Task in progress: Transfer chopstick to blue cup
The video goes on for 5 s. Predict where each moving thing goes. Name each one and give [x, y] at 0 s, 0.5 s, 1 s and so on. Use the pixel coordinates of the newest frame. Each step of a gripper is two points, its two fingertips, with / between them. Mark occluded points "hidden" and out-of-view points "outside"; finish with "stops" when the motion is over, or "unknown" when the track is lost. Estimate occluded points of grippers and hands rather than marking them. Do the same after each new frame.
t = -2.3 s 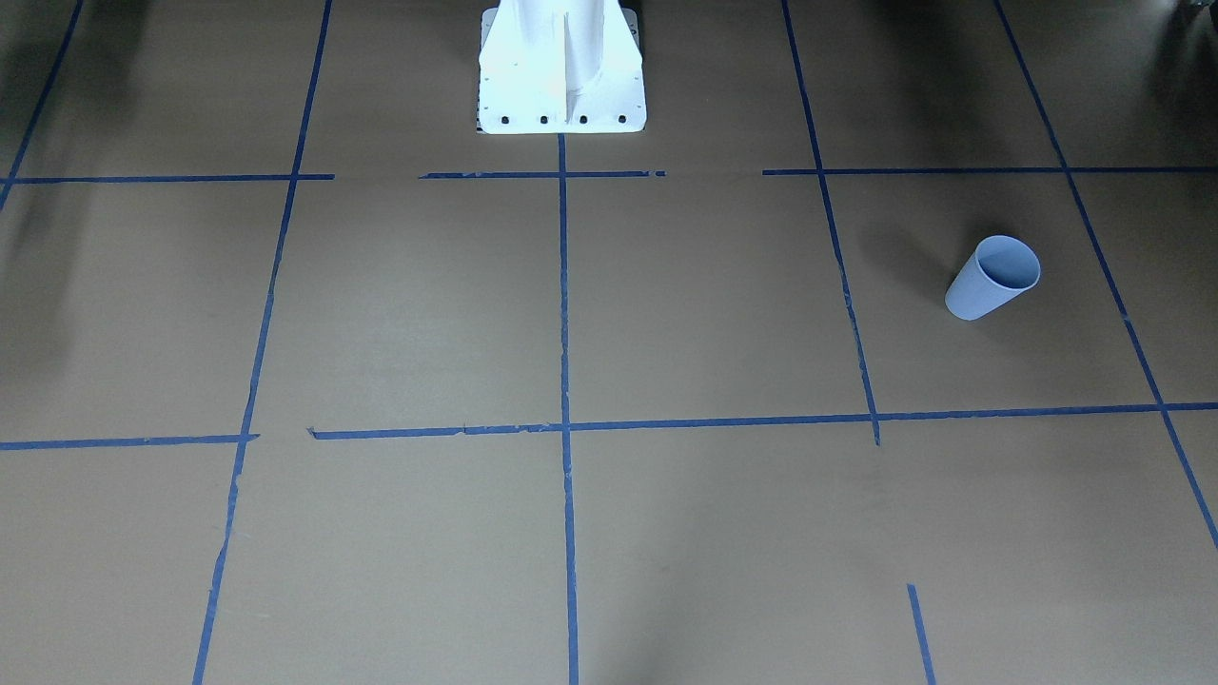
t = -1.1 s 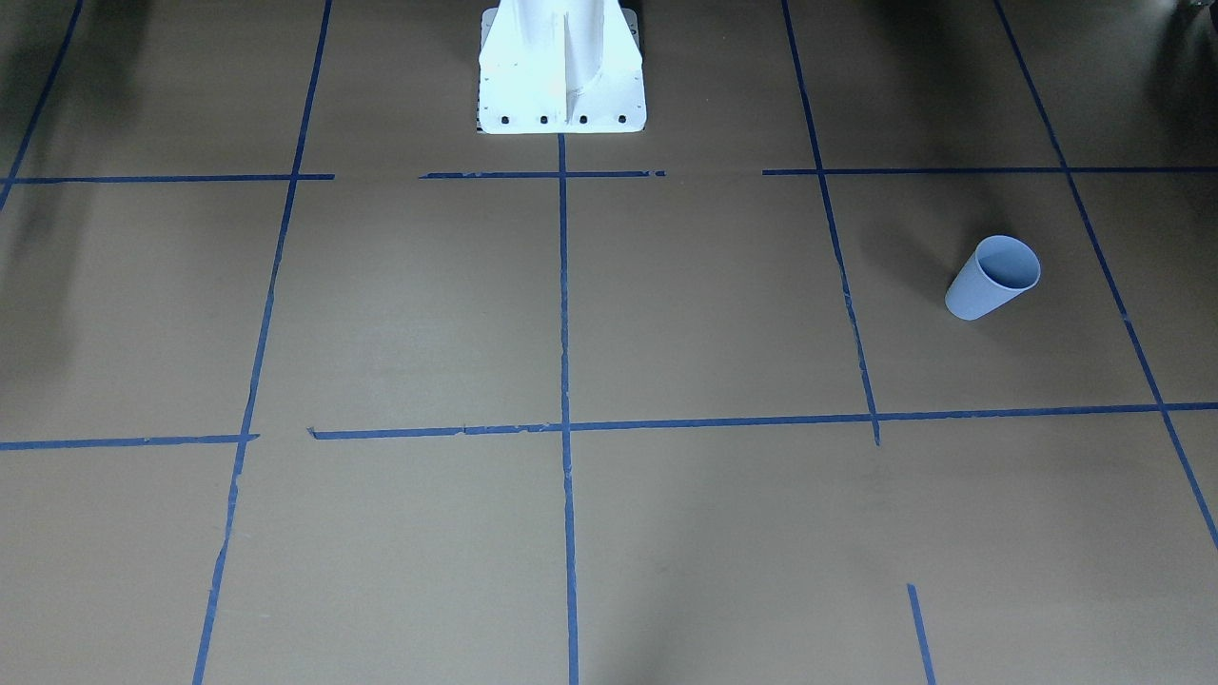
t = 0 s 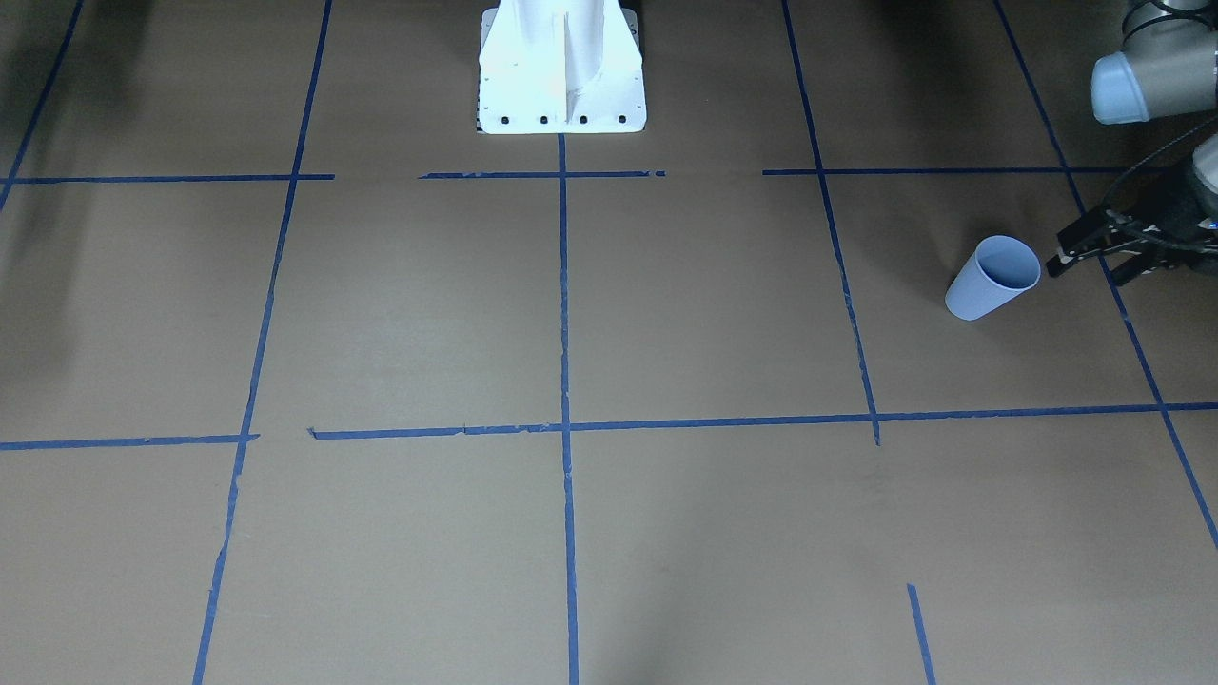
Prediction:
blue cup: [992, 278] [992, 278] [977, 278] [933, 279] [890, 279] [830, 277] [731, 269] [633, 261] [562, 254] stops
robot's left gripper: [1112, 290]/[1052, 281] [1067, 288]/[1008, 283] [1043, 292]/[993, 290] [1014, 296]/[1011, 295] [988, 295]/[985, 295] [813, 285]/[809, 285] [619, 264]/[615, 264] [591, 259]/[588, 259] [592, 261]/[586, 262] [622, 251]/[570, 254] [770, 222]/[696, 218]

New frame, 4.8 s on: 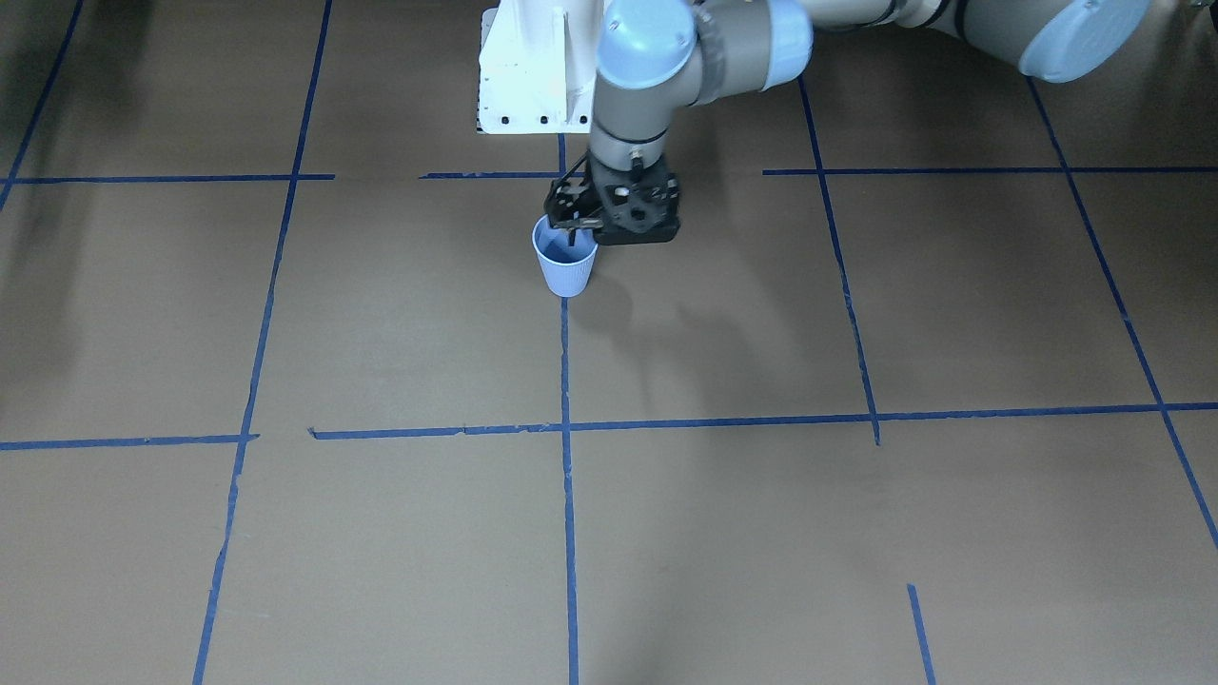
robot's left gripper: [702, 225]/[631, 225] [921, 244]/[844, 236] [1190, 275]/[1107, 258] outside outside stops

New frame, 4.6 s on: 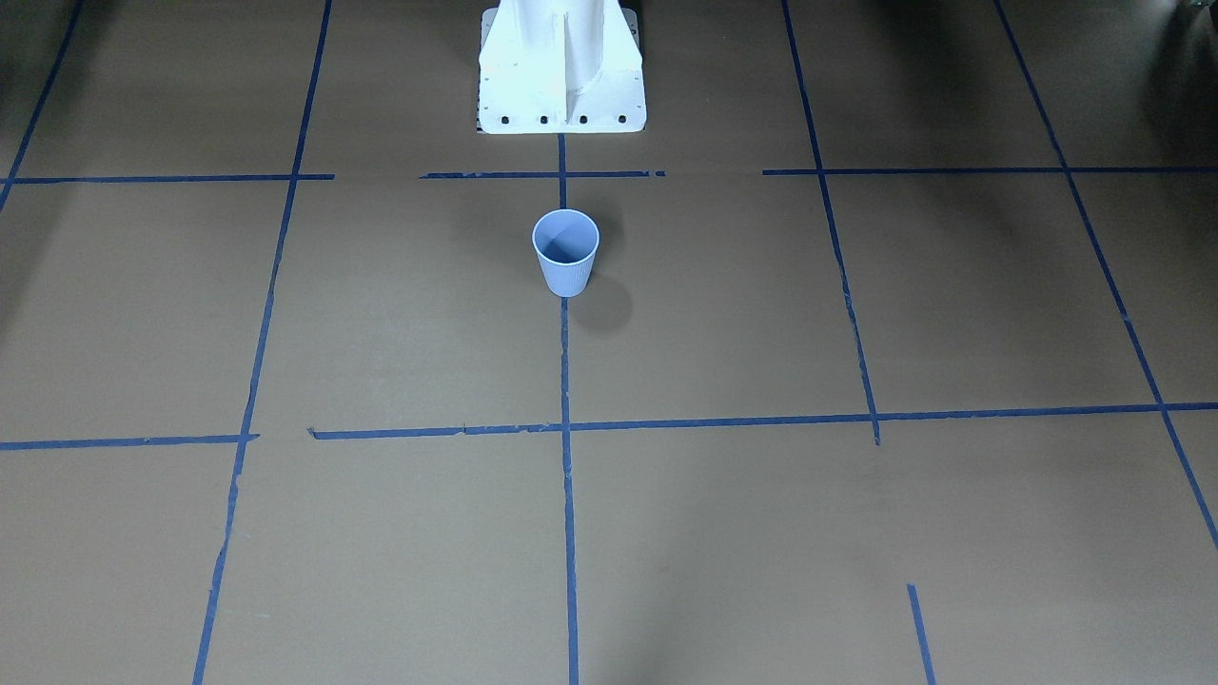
pink chopstick: hidden hidden [135, 327] [289, 294] [384, 276] [453, 264] [522, 253] [546, 252] stops
robot's right gripper: outside outside [172, 366]/[164, 367] [365, 295]/[357, 295] [498, 263]/[490, 263] [529, 264]/[521, 264] [538, 270]/[530, 270] [549, 269]/[524, 268] [558, 265]/[485, 263] [423, 302]/[334, 304] [183, 338]/[83, 355]

